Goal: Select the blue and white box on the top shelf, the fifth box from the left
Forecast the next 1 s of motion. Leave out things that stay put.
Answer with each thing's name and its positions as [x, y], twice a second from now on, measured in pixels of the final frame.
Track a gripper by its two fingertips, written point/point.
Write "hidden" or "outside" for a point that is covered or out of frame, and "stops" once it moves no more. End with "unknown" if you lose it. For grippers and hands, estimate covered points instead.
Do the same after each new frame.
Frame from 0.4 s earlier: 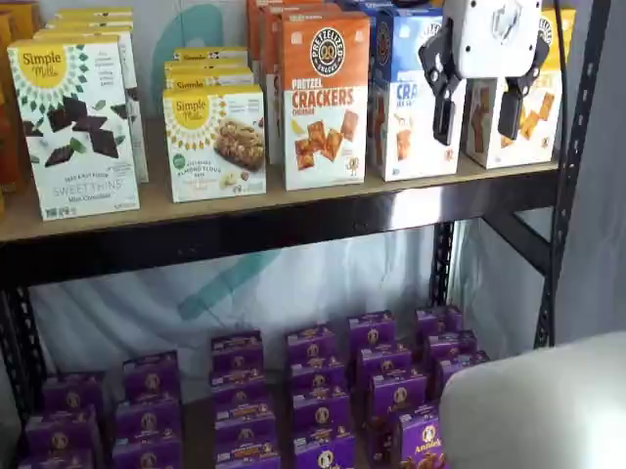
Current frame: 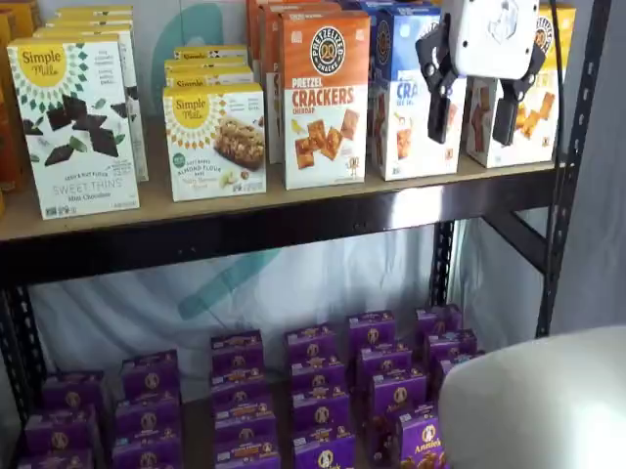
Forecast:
robot gripper: [437, 142]/[503, 144] [425, 130]/[488, 124] [423, 83]/[483, 77]

